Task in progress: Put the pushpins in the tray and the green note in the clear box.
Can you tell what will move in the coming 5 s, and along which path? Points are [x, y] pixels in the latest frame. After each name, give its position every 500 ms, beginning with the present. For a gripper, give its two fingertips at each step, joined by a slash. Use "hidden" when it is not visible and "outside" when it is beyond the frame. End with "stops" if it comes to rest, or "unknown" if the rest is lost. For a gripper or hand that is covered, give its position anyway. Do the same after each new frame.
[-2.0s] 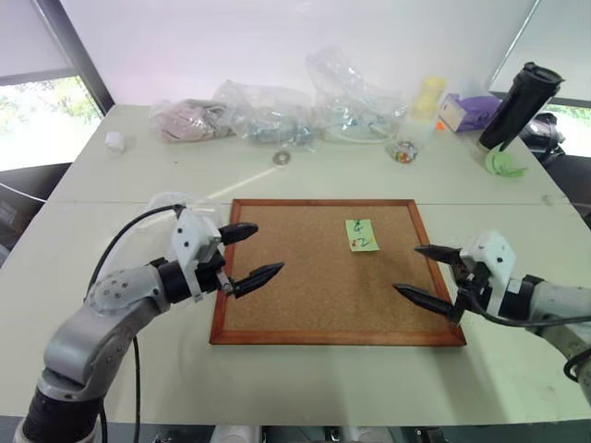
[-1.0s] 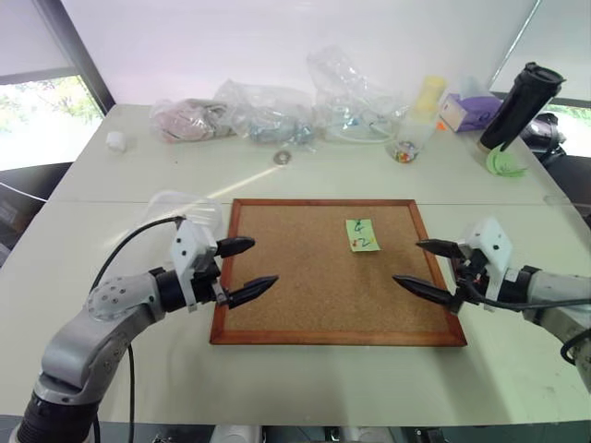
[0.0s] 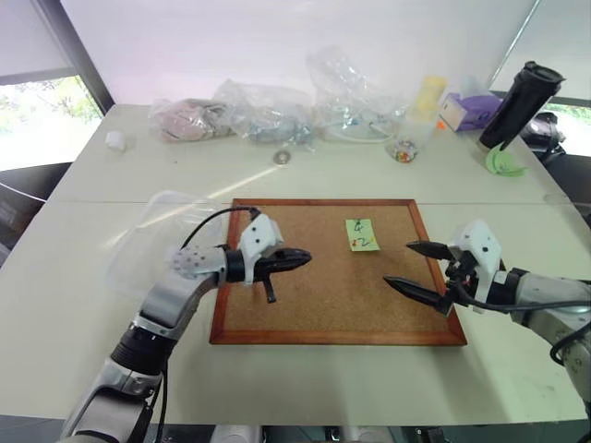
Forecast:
teal pushpin: [358, 222] [358, 222] [358, 222] [357, 221] [356, 220] [358, 208] [449, 188] [487, 251] [486, 264] hidden hidden
left gripper: [308, 254]/[311, 258] [303, 261]/[306, 264] [298, 268]/[301, 271] [298, 269]/[301, 273] [297, 270]/[300, 274] stops
right gripper: [405, 245]/[383, 278] [388, 224]/[363, 251] [371, 203]/[343, 223] [364, 210]/[344, 222] [359, 213]/[349, 218] [359, 205]/[356, 206] [451, 186]/[447, 187] [489, 248]/[485, 249] [488, 260]/[484, 262] [487, 254]/[460, 262] [504, 256]/[477, 263]

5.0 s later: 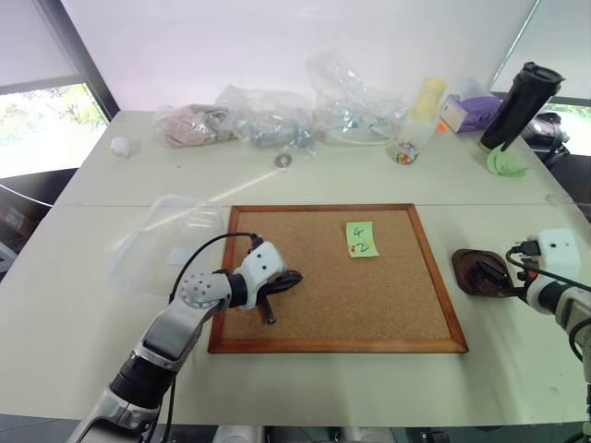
yellow pushpin: [370, 244] [370, 244] [370, 244] [370, 244] [369, 242] [424, 209] [486, 250] [486, 269] hidden hidden hidden
right gripper: [504, 256]/[477, 263] [506, 239]/[468, 250] [403, 234]/[372, 250] [380, 234]/[356, 245] [370, 237]/[366, 238] [426, 207]/[422, 208] [489, 246]/[484, 248] [489, 253]/[467, 255] [463, 249]/[433, 256] [414, 242]/[384, 254] [372, 234]/[343, 251]

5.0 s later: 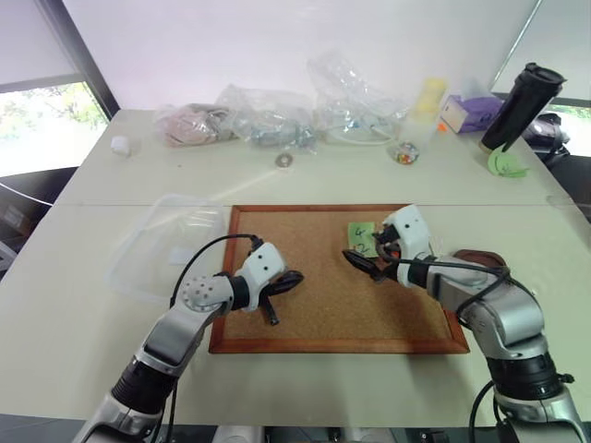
green paper note: [362, 240] [361, 240] [360, 233] [363, 215] [356, 235] [348, 246] [342, 239] [339, 246] [330, 258] [314, 258] [253, 217]
red pushpin: [353, 247] [352, 248] [352, 244] [354, 229] [349, 252] [344, 263] [339, 258] [333, 261] [331, 254] [390, 216] [477, 244]
left gripper: [301, 273]/[304, 277] [299, 273]/[303, 277] [298, 274]/[302, 278] [298, 274]/[303, 280] [297, 272]/[309, 289] [297, 219]/[322, 240] [319, 231]/[343, 251] [332, 234]/[337, 236] [328, 244]/[331, 246] [310, 244]/[314, 246] [247, 202]/[252, 205]
right gripper: [372, 234]/[343, 251] [363, 239]/[339, 253] [354, 242]/[349, 245] [356, 226]/[352, 229] [351, 250]/[347, 254] [345, 261]/[341, 265] [341, 257]/[337, 260] [335, 259]/[331, 264] [332, 252]/[329, 257] [392, 214]/[388, 218] [479, 242]/[474, 245]

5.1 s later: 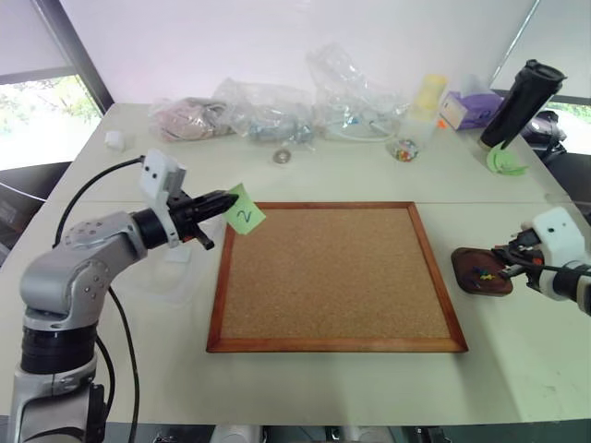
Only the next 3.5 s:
green paper note: [241, 209] [299, 261] [295, 265] [261, 235] [186, 232] [180, 249] [181, 250] hidden
red pushpin: [494, 249] [493, 261] hidden hidden hidden hidden hidden hidden
left gripper: [235, 194]/[239, 197] [295, 243]/[299, 246] [292, 247]/[297, 250] [258, 220]/[262, 221] [179, 218]/[184, 221] [159, 198]/[182, 213] [215, 198]/[236, 226] [276, 236]/[287, 274]
right gripper: [496, 247]/[491, 250] [495, 259]/[490, 261] [475, 248]/[452, 267] [420, 220]/[395, 250] [369, 236]/[354, 274] [369, 234]/[354, 271] [389, 230]/[370, 264] [412, 225]/[388, 257]

